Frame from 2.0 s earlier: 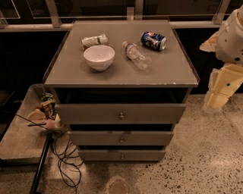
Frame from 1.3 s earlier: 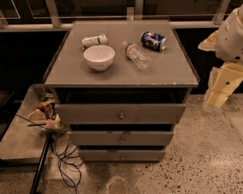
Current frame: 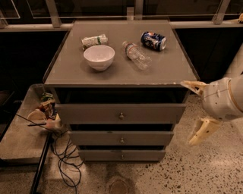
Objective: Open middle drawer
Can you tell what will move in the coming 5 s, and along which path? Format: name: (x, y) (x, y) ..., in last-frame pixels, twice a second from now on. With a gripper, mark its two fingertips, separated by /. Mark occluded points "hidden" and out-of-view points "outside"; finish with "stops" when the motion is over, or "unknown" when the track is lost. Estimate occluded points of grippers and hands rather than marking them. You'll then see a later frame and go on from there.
robot gripper: (181, 83)/(189, 144) (175, 95)/(184, 152) (172, 103)/(179, 157) (167, 113)/(172, 163) (164, 120)/(169, 166) (162, 124)/(167, 168) (159, 127)/(164, 170) (158, 128)/(161, 168) (158, 129)/(158, 166) (157, 127)/(154, 163) (153, 126)/(151, 161)

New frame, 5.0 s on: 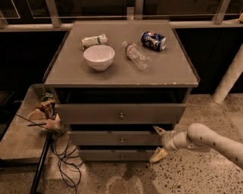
robot gripper: (153, 126)/(151, 161) (152, 126)/(149, 160) (152, 126)/(149, 159) (151, 127)/(147, 152) (149, 130)/(147, 142) (149, 130)/(147, 139) (148, 130)/(147, 139) (148, 131)/(147, 139) (147, 133)/(146, 139) (147, 136)/(147, 142) (147, 136)/(147, 142)

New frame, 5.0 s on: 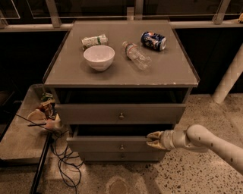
robot gripper: (147, 136)/(147, 142) (147, 136)/(147, 143) (147, 137)/(147, 143) (147, 137)/(146, 144) (148, 138)/(148, 143) (150, 139)/(149, 142) (150, 139)/(149, 142) (149, 140)/(149, 142) (150, 133)/(148, 150) (153, 128)/(150, 162) (150, 133)/(148, 170)

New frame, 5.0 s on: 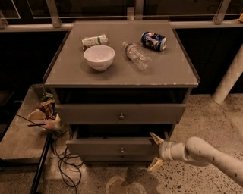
robot gripper: (150, 133)/(148, 170) (151, 132)/(148, 169) (151, 131)/(147, 165) (149, 134)/(145, 159) (147, 139)/(145, 150) (147, 140)/(146, 150) (148, 141)/(146, 152) (148, 144)/(146, 154) stops

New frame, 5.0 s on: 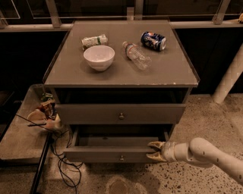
gray drawer with metal knob: (120, 145) (120, 147) (120, 147) (120, 147) (120, 147) (120, 148) (120, 148) (120, 149) (120, 150) (120, 153) (119, 154)
robot gripper: (148, 144)/(147, 155) (150, 149)/(149, 160) (150, 151)/(149, 161) (150, 151)/(149, 161) (150, 151)/(149, 161) (152, 151)/(151, 170) (154, 150)/(152, 171) (156, 154)/(154, 166) (156, 156)/(155, 168) (158, 163)/(159, 171) (158, 166)/(158, 174)

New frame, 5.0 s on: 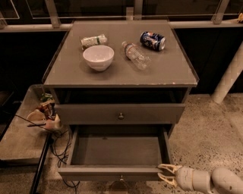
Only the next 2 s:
robot gripper: (158, 166)/(158, 174) (158, 166)/(158, 174) (159, 164)/(159, 180) (160, 161)/(161, 188) (164, 152)/(167, 192)

